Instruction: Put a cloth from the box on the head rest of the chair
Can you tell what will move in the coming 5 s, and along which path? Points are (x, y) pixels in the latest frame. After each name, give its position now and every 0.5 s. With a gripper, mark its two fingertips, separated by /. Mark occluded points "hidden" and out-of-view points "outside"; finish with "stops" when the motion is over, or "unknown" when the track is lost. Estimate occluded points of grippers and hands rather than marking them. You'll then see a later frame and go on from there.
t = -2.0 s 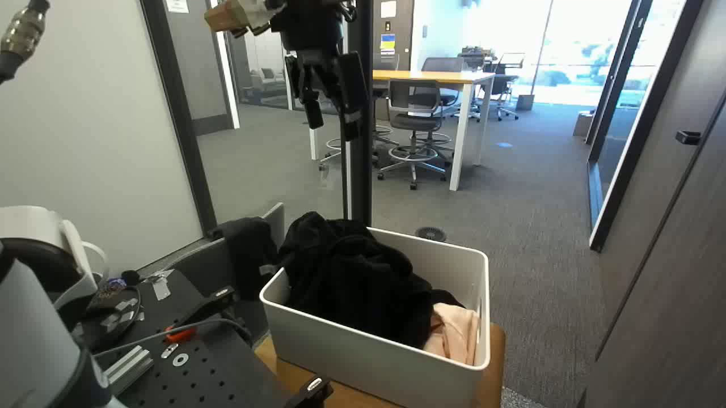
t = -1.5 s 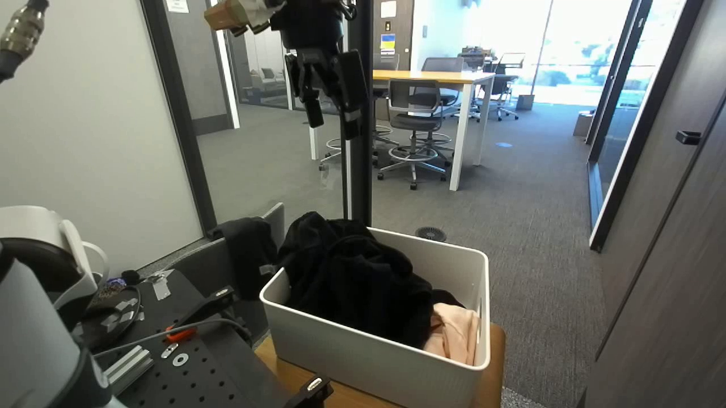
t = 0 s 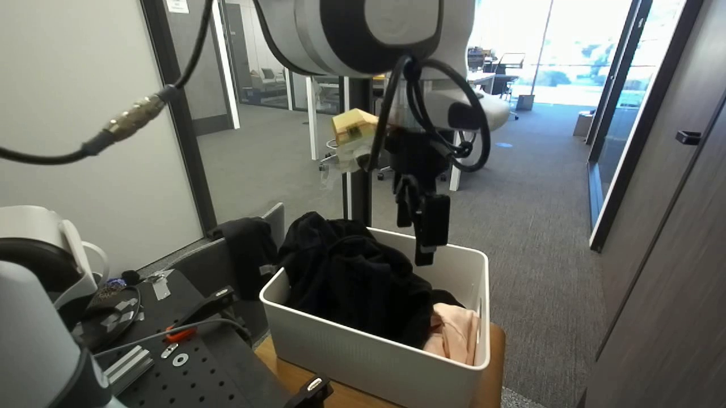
peach cloth: (450, 337) (450, 337) (450, 337) (450, 337) (450, 337) (450, 337) (450, 337) (450, 336) (448, 332) (441, 310) (417, 266)
gripper: (424, 262)/(405, 228) (443, 300)/(434, 264) (449, 316)/(447, 281) (453, 333)/(454, 298) (457, 342)/(458, 307) (459, 341)/(459, 310) (458, 334)/(458, 323) (458, 330)/(458, 326) (457, 322)/(457, 319) (439, 270)/(438, 267) (405, 200)/(403, 197)

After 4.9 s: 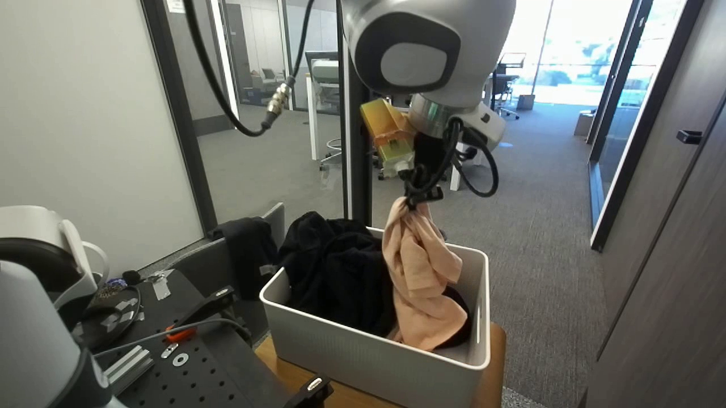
peach cloth: (421, 275) (394, 208) (355, 142) (327, 153) (299, 164) (273, 179) (267, 204) (261, 216) (259, 218) stops
gripper: (409, 209)/(407, 207) (381, 132)/(379, 129) (348, 76)/(346, 74) (310, 67)/(308, 66) (287, 95)/(285, 93) (269, 125)/(266, 123) (256, 158)/(253, 156) (251, 177)/(248, 176) (234, 177)/(232, 177) (229, 189)/(226, 189) (245, 192)/(230, 189)

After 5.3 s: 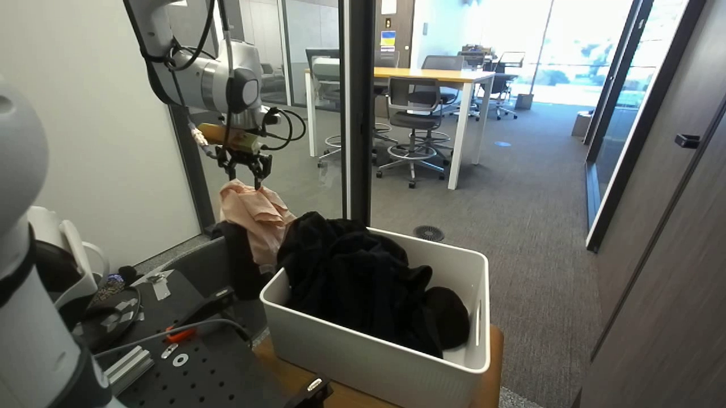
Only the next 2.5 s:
gripper: (257, 187)/(234, 182) (271, 161)/(241, 155) (310, 124)/(279, 122) (332, 102)/(298, 108) (321, 77)/(287, 90) (273, 36)/(239, 47)

